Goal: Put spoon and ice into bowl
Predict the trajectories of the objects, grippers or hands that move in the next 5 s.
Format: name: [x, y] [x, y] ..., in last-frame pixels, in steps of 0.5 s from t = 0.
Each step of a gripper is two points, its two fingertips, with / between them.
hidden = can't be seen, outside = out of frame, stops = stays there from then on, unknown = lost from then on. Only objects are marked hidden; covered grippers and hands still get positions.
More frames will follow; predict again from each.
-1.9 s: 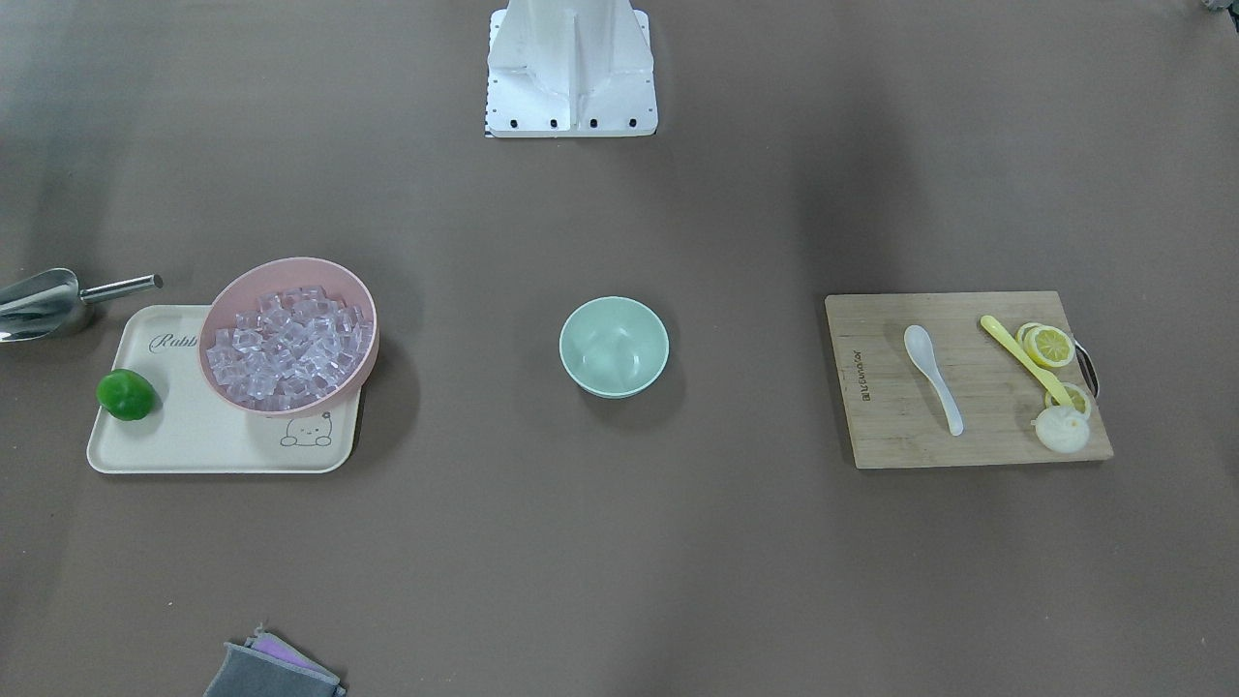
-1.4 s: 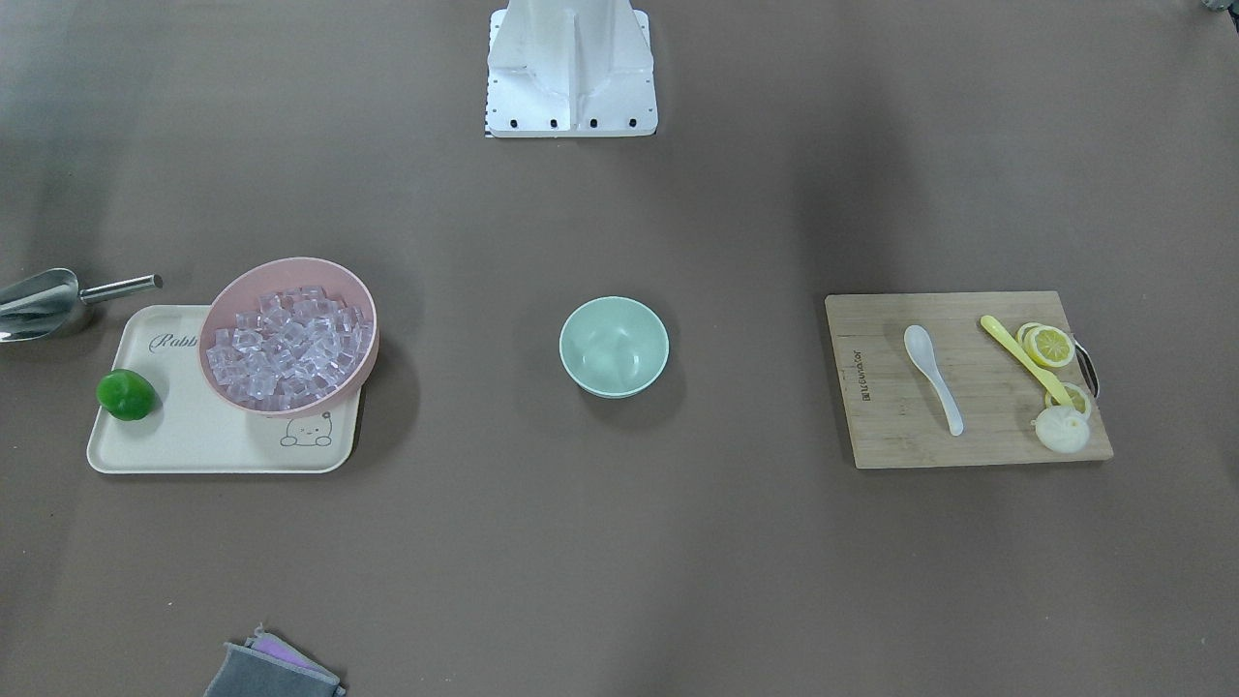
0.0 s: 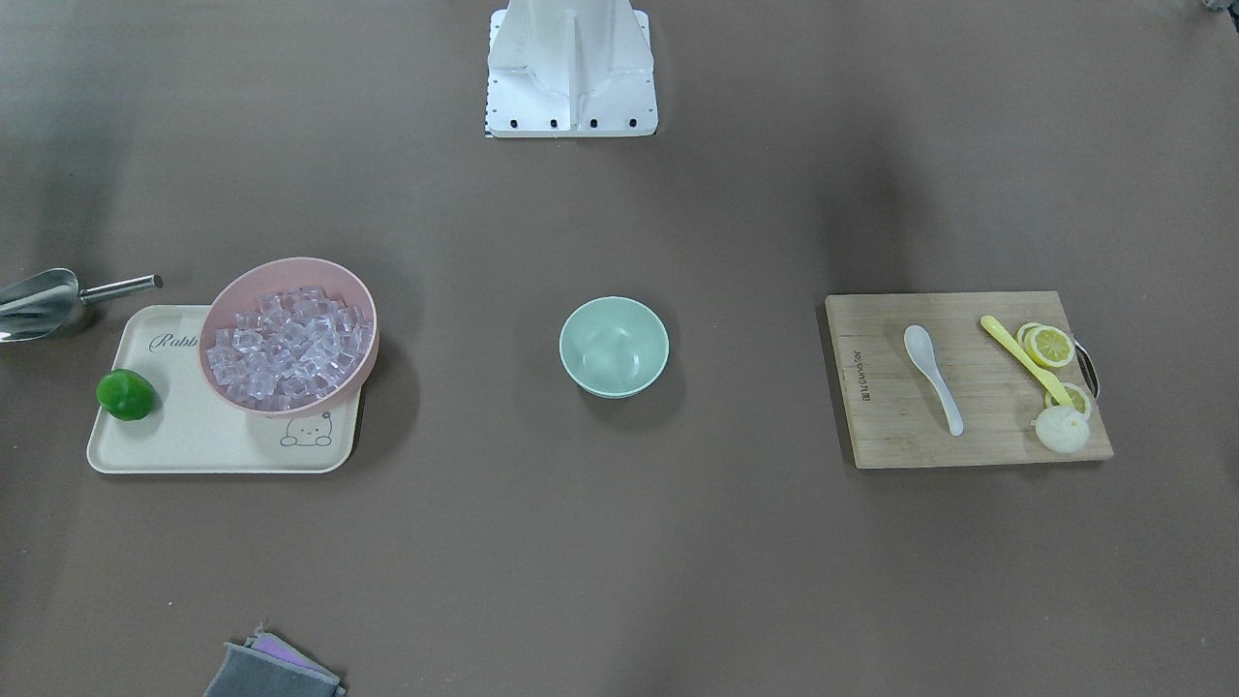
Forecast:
white spoon: [931, 374] [931, 374] [931, 374] [931, 374] [931, 374] [931, 373] [924, 371] [917, 368] [877, 364] [770, 357] [679, 343]
robot's left gripper: outside outside outside/[1181, 261] [1121, 331]/[1057, 323] [1016, 377]/[954, 378] [969, 388]/[915, 393] [946, 395]/[922, 396] [927, 390]/[916, 390] [902, 384]/[891, 384] [785, 377]/[775, 379] [684, 360]/[673, 362]
robot's right gripper: outside [11, 274]/outside [185, 314]/[99, 323] [307, 320]/[222, 319] [343, 316]/[263, 310] [344, 316]/[265, 309] [345, 316]/[265, 309] [346, 316]/[266, 309] [341, 317]/[261, 310] [344, 315]/[263, 313] [345, 317]/[264, 319]

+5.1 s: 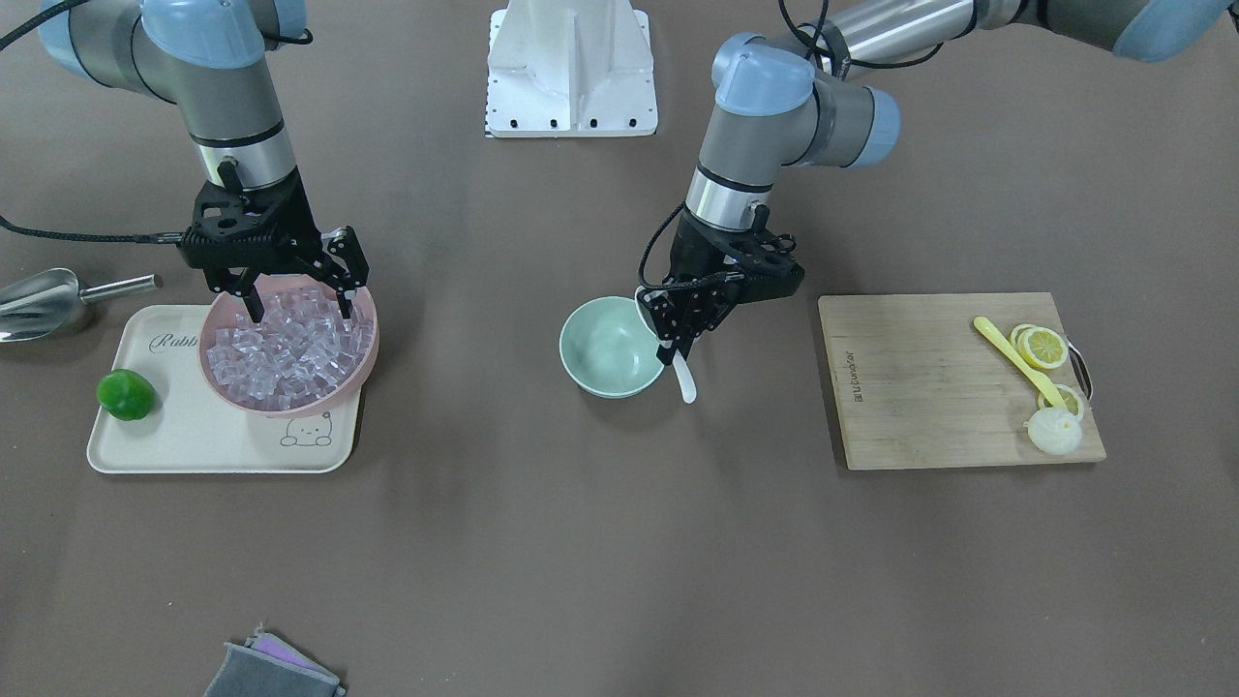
white spoon: [666, 341] [654, 347] [643, 354] [631, 360] stops
clear ice cube: [317, 348] [317, 348] [317, 348] [317, 348] [317, 348] [317, 350] [319, 351] [327, 352] [366, 346] [457, 337] [548, 327]
robot's left gripper: [678, 359]/[667, 361] [647, 342]/[635, 345] [681, 310]/[626, 312] [846, 296]/[772, 289] [902, 301]/[827, 291] [904, 302]/[829, 292] [905, 302]/[830, 293] [906, 302]/[830, 292] [984, 309]/[903, 293] [1189, 329]/[1094, 300] outside/[1156, 292]
robot's right gripper: [346, 317]/[265, 321] [353, 328]/[273, 334] [354, 329]/[276, 335] [345, 344]/[278, 347] [334, 356]/[284, 358] [337, 356]/[293, 357] [336, 355]/[302, 356] [337, 354]/[317, 355] [379, 346]/[358, 348] [477, 317]/[458, 319] [576, 324]/[558, 325]

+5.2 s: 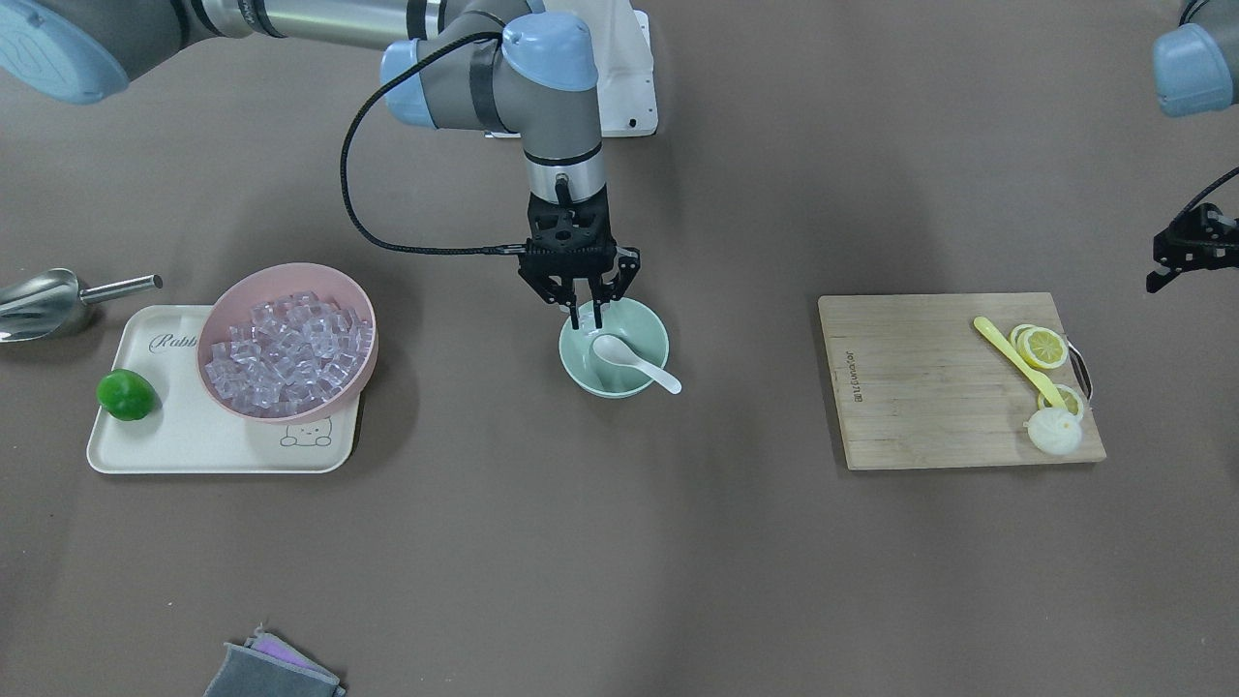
clear ice cube: [587, 323] [594, 334] [602, 345] stops
robot's left gripper: outside/[1153, 287] [1237, 302]/[1153, 276] outside/[1171, 256] outside outside stops
robot's right gripper: [595, 328]/[577, 328] [625, 325]/[593, 325] [635, 324]/[565, 322] [502, 337]/[422, 336] [258, 359]/[162, 374] outside outside outside stops

